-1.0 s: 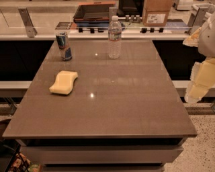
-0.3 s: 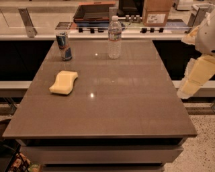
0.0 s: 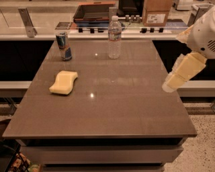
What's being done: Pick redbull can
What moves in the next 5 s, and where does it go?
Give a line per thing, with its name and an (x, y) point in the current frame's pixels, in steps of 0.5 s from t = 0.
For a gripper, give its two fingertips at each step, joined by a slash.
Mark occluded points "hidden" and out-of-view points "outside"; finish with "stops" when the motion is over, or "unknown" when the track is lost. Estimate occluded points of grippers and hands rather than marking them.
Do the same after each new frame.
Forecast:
robot gripper: (166, 88)/(177, 38) (137, 78)/(159, 35) (109, 68)/(141, 33) (98, 65)/(127, 31) (99, 63)/(128, 30) (96, 59)/(123, 29) (87, 55)/(113, 29) (78, 50)/(102, 29) (69, 46)/(90, 29) (62, 46)/(81, 30) (58, 46)/(77, 32)

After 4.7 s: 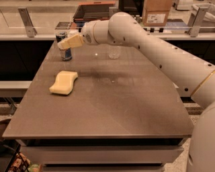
Red Bull can: (64, 46) (64, 46) (64, 46) (64, 46) (64, 46) (64, 46) (64, 46) (64, 46) (63, 46) (63, 43) (64, 35)
robot gripper: (60, 46)/(79, 31) (58, 46)/(76, 32) (55, 47)/(73, 33) (53, 47)/(70, 34) (51, 45)/(69, 33) (51, 44)/(68, 33) (54, 41)/(67, 33) (55, 40)/(66, 34) (54, 40)/(65, 33) (54, 37)/(65, 30) (55, 29)/(66, 22)

